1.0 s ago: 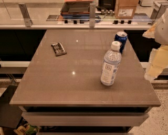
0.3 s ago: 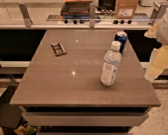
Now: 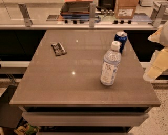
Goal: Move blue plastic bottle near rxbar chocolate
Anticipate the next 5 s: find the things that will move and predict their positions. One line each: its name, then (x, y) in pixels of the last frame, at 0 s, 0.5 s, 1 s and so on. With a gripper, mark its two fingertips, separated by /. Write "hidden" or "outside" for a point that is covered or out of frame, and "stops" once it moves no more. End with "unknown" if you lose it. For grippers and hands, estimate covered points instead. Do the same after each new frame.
clear plastic water bottle: (111, 65) (111, 65) (111, 65) (111, 65) (111, 65) (111, 65) (111, 65) (111, 65) (111, 65) (111, 62) (111, 61)
robot gripper: (146, 78)/(148, 39) (142, 79)/(150, 45) (138, 81)/(149, 49) (134, 83)/(147, 53) (131, 86)/(146, 58) (122, 87)/(137, 63) (114, 85)/(131, 62) (108, 81)/(126, 60) (105, 77)/(122, 59) (105, 72)/(117, 61) (105, 71)/(115, 62)

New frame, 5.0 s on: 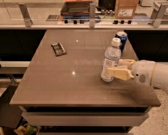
clear plastic water bottle: (111, 61) (106, 55) (93, 39) (91, 39) (85, 39) (78, 38) (71, 36) (68, 35) (66, 35) (69, 34) (68, 35)
robot gripper: (105, 71)/(115, 62) (100, 65)/(111, 57) (87, 49)/(97, 41) (85, 49)/(95, 41) (80, 48)/(89, 41) (73, 47)/(82, 40) (66, 44)/(75, 37) (63, 42)/(71, 36) (62, 42)/(70, 35) (65, 41)/(72, 34) (65, 42)/(72, 35)

